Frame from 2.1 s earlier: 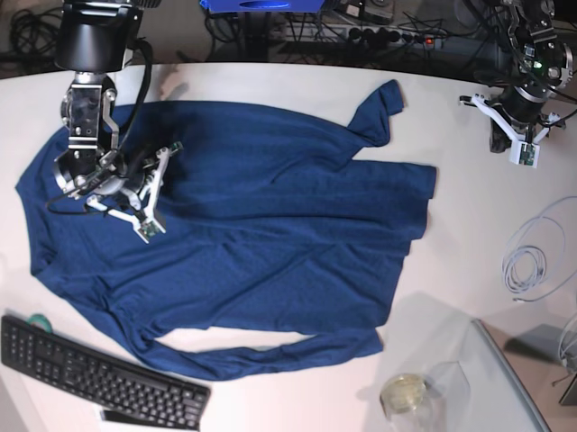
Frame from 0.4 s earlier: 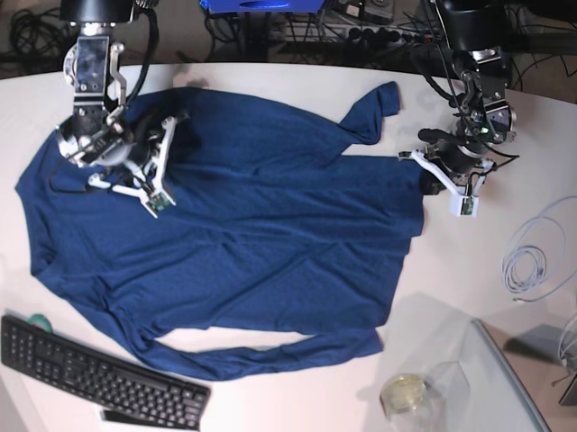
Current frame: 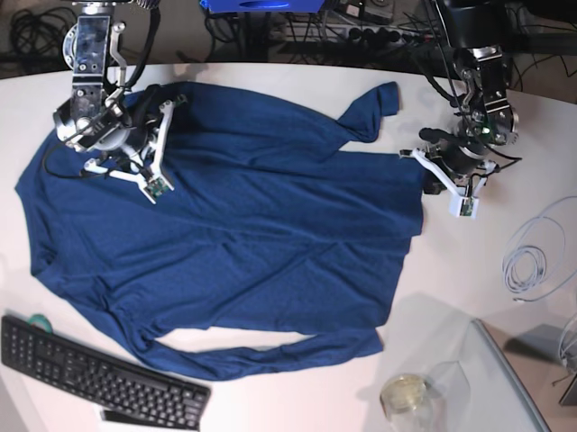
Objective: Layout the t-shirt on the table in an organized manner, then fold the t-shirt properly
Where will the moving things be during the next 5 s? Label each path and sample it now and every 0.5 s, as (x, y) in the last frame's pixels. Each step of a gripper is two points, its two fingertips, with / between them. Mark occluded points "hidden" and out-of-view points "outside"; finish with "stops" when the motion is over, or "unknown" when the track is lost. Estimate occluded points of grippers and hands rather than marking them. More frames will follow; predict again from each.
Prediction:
blue long-sleeved t-shirt: (224, 224) (223, 224) (222, 223) (221, 222) (221, 220) (221, 220) (221, 220) (221, 220) (221, 220) (222, 216) (223, 206)
robot's left gripper: (427, 189)/(427, 189) (357, 233)/(357, 233) (354, 244)/(354, 244) (355, 259)/(355, 259) (416, 283)/(416, 283) (472, 185)/(445, 193) (448, 204)/(420, 223) (395, 213)/(394, 214) (416, 251)/(414, 252) (419, 236)/(417, 237) (474, 263)/(472, 263)
robot's right gripper: (160, 158)/(159, 159) (221, 148)/(194, 171) (227, 108)/(223, 112) (219, 84)/(215, 88) (170, 174)/(166, 178) (146, 177)/(141, 180) (144, 178)/(139, 181) (40, 159)/(15, 157) (61, 170)/(26, 157) (44, 161)/(43, 160) outside

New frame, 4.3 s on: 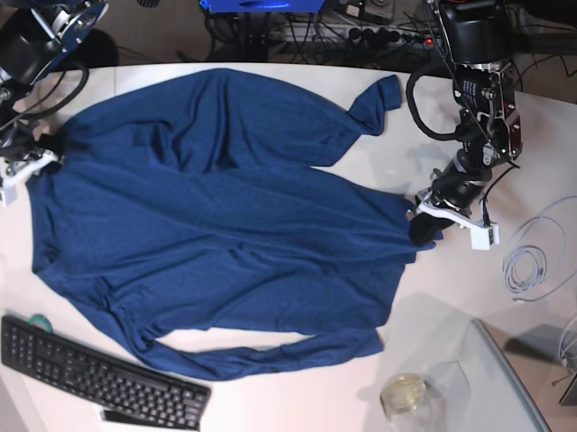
blue long-sleeved t-shirt: (221, 220) (222, 210) (224, 200) (242, 193) (325, 197) (373, 207) (389, 212) (389, 212) (383, 208) (368, 200) (327, 194)
robot's left gripper: (417, 238)/(415, 239) (459, 252)/(457, 252) (487, 259)/(485, 259) (517, 214)/(516, 214) (566, 273)/(565, 273) (481, 280)/(480, 281) (537, 264)/(536, 265) (533, 245)/(531, 246) (529, 238)/(527, 239) (531, 239)/(529, 240) (536, 231)/(534, 232)
robot's right gripper: (56, 173)/(47, 169) (4, 169)/(3, 169) outside outside outside (37, 217)/(36, 217) (310, 144)/(286, 201) (341, 151)/(326, 192) (340, 194)/(339, 195) (259, 193)/(258, 194) (77, 194)/(75, 195)

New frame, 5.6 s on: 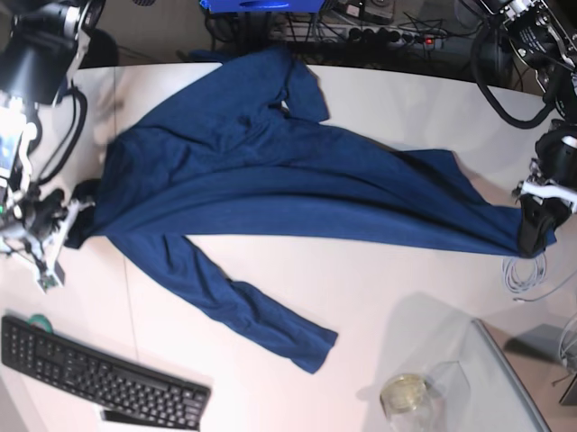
blue long-sleeved t-shirt: (270, 187) (268, 187) (266, 187) (263, 186) (246, 188) (229, 189) (225, 198) (222, 220) (216, 254) (230, 261) (231, 255)
robot's left gripper: (533, 251)/(531, 252) (514, 239)/(512, 240) (516, 240)/(514, 240) (510, 225)/(508, 225) (511, 226)/(509, 226) (516, 246)/(514, 247) (530, 261)/(528, 261) (506, 281)/(504, 281) (484, 343)/(482, 343) (439, 366)/(436, 367) (444, 343)/(395, 360)
robot's right gripper: (64, 240)/(62, 240) (43, 232)/outside (135, 162)/(94, 157) (127, 159)/(117, 158) (64, 150)/(63, 150) (8, 203)/(6, 204) outside outside outside (74, 413)/(72, 413) (95, 361)/(51, 364)

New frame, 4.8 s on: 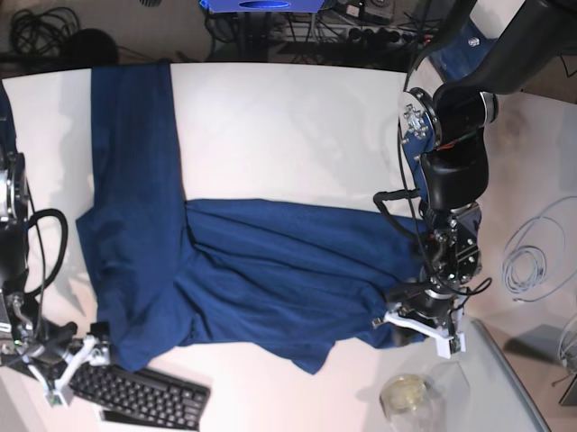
blue long-sleeved t-shirt: (230, 255) (232, 255) (234, 255) (234, 256) (240, 270) (243, 281) (243, 283) (243, 283) (243, 283) (246, 280) (255, 278)
robot's left gripper: (415, 341)/(405, 344) (493, 298)/(443, 313) (510, 172)/(462, 183) (510, 173)/(463, 184) (507, 175)/(459, 185) (505, 177)/(456, 186) (453, 194)/(452, 194) (422, 204)/(422, 204) (432, 217)/(409, 230) (426, 235)/(425, 235) (475, 273)/(474, 273)
robot's right gripper: (109, 365)/(66, 366) (83, 255)/(35, 270) (120, 144)/(73, 158) (134, 135)/(131, 136) (145, 338)/(143, 340) outside (100, 285)/(56, 278) (99, 238)/(61, 228) (114, 231)/(76, 225) (100, 220)/(98, 220) (88, 265)/(87, 265)

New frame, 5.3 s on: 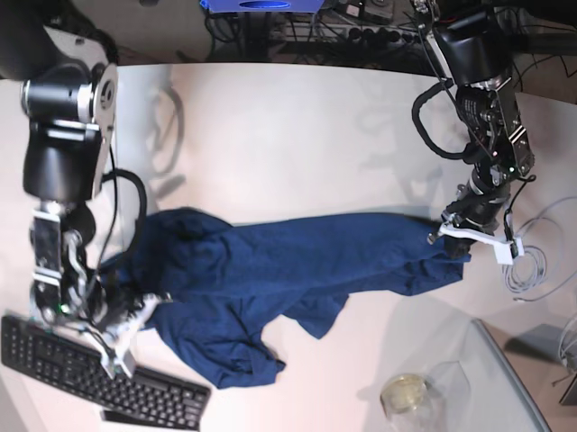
blue long-sleeved t-shirt: (261, 277) (261, 279) (261, 279) (260, 275) (258, 271) (257, 266) (256, 266) (255, 266) (254, 265) (248, 253) (249, 231)
robot's left gripper: (453, 252)/(452, 253) (455, 249)/(454, 249) (458, 241)/(457, 241) (464, 244)/(463, 245) (469, 256)/(468, 257) (465, 257)/(464, 257) (450, 257)/(449, 257) (455, 248)/(453, 249) (454, 249)/(453, 250) (458, 252)/(457, 252) (461, 226)/(460, 226)
robot's right gripper: (145, 315)/(143, 315) (156, 220)/(112, 231) (169, 230)/(129, 235) (135, 208)/(134, 208) (87, 201)/(86, 201) (122, 278)/(118, 280) (147, 201)/(110, 212) (165, 209)/(129, 212) (142, 197)/(141, 197) (59, 181)/(58, 181) (12, 138)/(11, 138)

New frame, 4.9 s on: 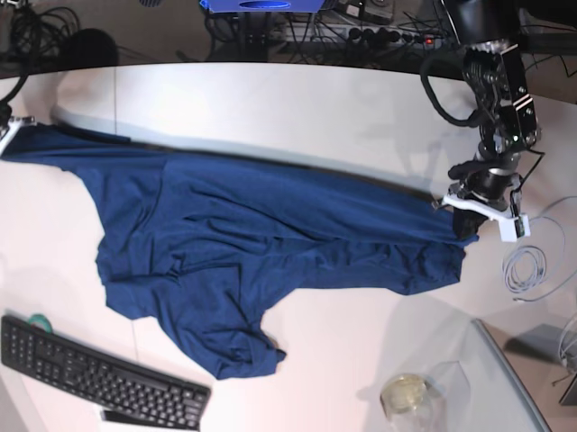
blue long-sleeved t-shirt: (246, 233) (259, 224) (261, 222) (254, 217) (249, 209) (254, 202) (264, 195) (261, 191) (254, 187) (248, 184) (254, 183)
robot's left gripper: (459, 235)/(458, 236) (456, 179)/(455, 180) (454, 182)/(453, 182) (454, 181)/(453, 181) (453, 179)/(452, 179) (455, 162)/(454, 163) (504, 140)/(483, 152) (508, 174)/(508, 175) (446, 192)/(446, 192) (458, 190)/(458, 190) (448, 159)/(447, 159)
robot's right gripper: outside (67, 116)/(41, 123) (110, 216)/(78, 219) (85, 194)/(85, 194) (71, 165)/(53, 167) (84, 256)/(57, 255) (114, 236)/(88, 240) (106, 242)/(104, 242) (81, 204)/(80, 204) (112, 248)/(87, 257) (204, 280)/(168, 300)

